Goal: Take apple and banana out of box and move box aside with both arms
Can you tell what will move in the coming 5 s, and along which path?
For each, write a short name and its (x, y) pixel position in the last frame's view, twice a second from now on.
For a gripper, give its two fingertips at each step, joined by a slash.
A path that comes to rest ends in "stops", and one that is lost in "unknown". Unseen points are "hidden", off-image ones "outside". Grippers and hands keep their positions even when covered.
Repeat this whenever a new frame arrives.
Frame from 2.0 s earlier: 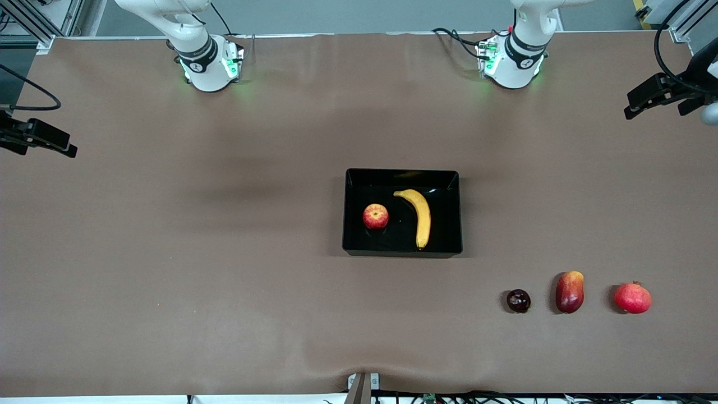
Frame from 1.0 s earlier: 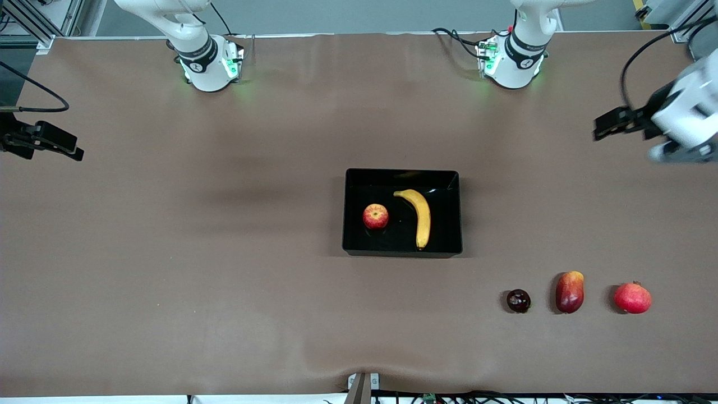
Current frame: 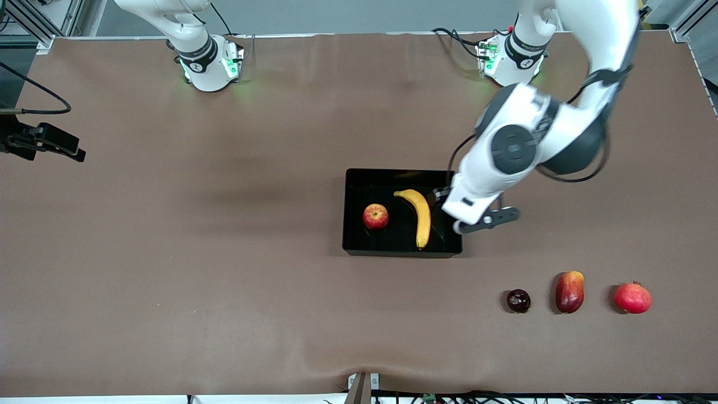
yellow banana: (418, 214) (418, 214) (418, 214) (418, 214) (415, 218) (418, 217) (425, 214) (457, 209) (541, 207) (596, 222) (600, 235)
robot's left gripper: (437, 202)/(471, 192) (409, 218)/(436, 203) (411, 221)/(437, 206) (411, 222)/(436, 208) (410, 224)/(426, 215) (413, 222)/(423, 217) (425, 216)/(436, 210) (453, 214)/(467, 208) (542, 216)/(557, 212) (593, 229)/(607, 224) (601, 243)/(611, 238)
robot's right gripper: (37, 156)/(82, 157) (48, 158)/(94, 158) (92, 175)/(132, 171) (104, 178)/(143, 173) stops

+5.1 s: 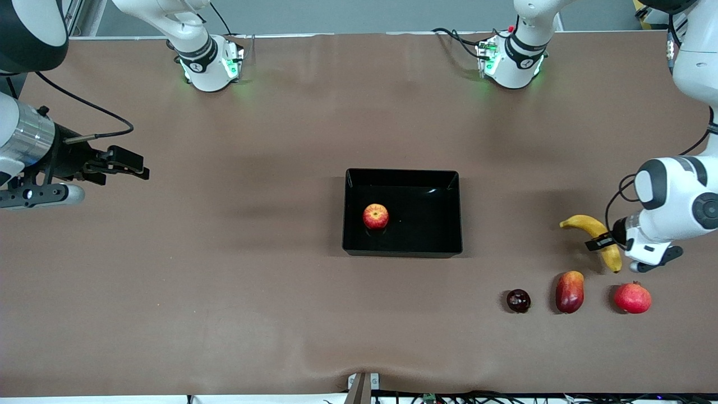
robot's left gripper: (593, 243)/(603, 238) (583, 240)/(594, 237) (586, 245)/(597, 242) (579, 253)/(603, 246) (568, 239)/(602, 233) (502, 223)/(537, 222) (422, 215)/(458, 215) (373, 226)/(407, 223) (362, 228)/(392, 224) stops

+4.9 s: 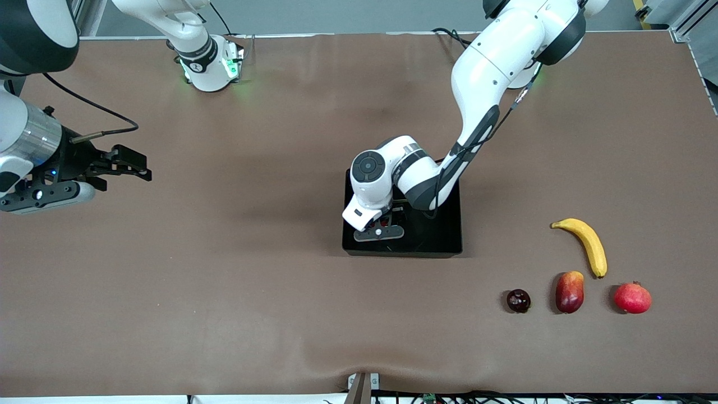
red-yellow apple: hidden hidden (389, 217) (416, 219) (467, 223) (517, 227) (540, 231) (537, 235) stops
black box: (403, 213) (403, 213) (403, 213) (403, 213) (403, 213) (403, 213) (403, 213) (403, 213) (402, 215) (400, 219) (390, 225)
robot's left gripper: (364, 225)/(393, 222) (370, 226)/(392, 224) (372, 227)/(395, 223) (402, 225)/(429, 220) (502, 227)/(532, 224) (540, 241)/(566, 236) (522, 249)/(545, 245) (524, 252)/(546, 250) (522, 252)/(552, 249) (572, 241)/(611, 234) (614, 196)/(660, 186)
robot's right gripper: (108, 186)/(149, 176) (115, 187)/(156, 177) (151, 205)/(189, 195) (217, 215)/(254, 209) (283, 210)/(318, 205) (318, 210)/(350, 205) (323, 208)/(354, 205) (331, 204)/(355, 202) (346, 204)/(348, 204) (350, 207)/(351, 207) (324, 211)/(326, 211)

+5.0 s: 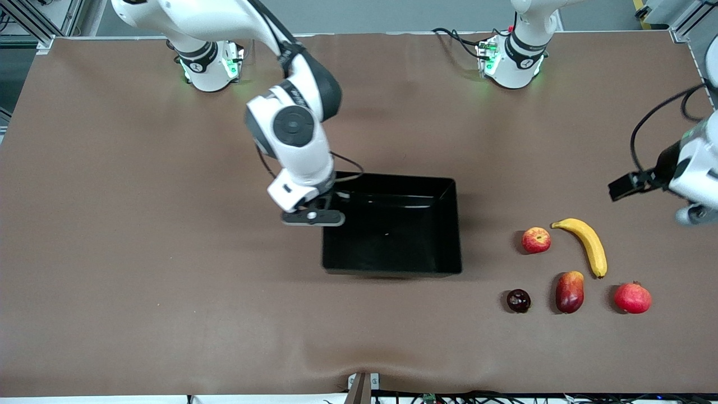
black box: (392, 224) (310, 234) (175, 247) (141, 248) (117, 249) (118, 251) (122, 251) stops
robot's left gripper: (614, 197)/(660, 187) (626, 156)/(676, 149) (616, 146)/(665, 141) (601, 149)/(648, 145) (603, 143)/(650, 140) (606, 143)/(654, 139) (613, 144)/(660, 139) (615, 144)/(662, 139) stops
robot's right gripper: (325, 211)/(327, 211) (244, 216)/(246, 216) (113, 228)/(115, 228) (69, 230)/(70, 230) (66, 234)/(68, 234) (68, 240)/(70, 240) (72, 239)/(76, 239) (57, 240)/(81, 240) (25, 255)/(56, 252) (38, 263)/(77, 254) (56, 215)/(100, 210)

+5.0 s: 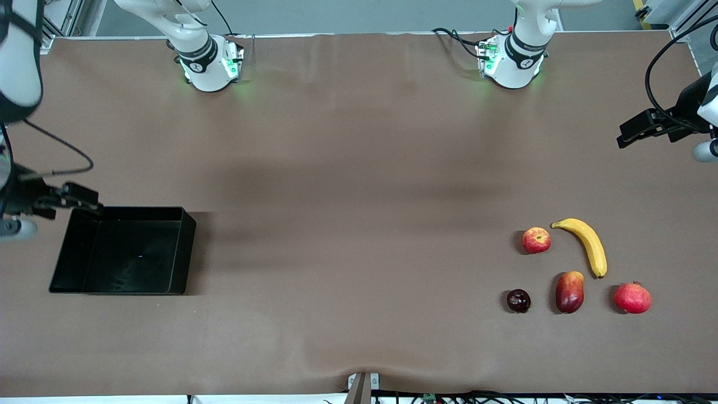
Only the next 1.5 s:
robot's right gripper: (56, 217)/(100, 211) (41, 158)/(86, 158) (49, 148)/(92, 150) (49, 144)/(92, 146)

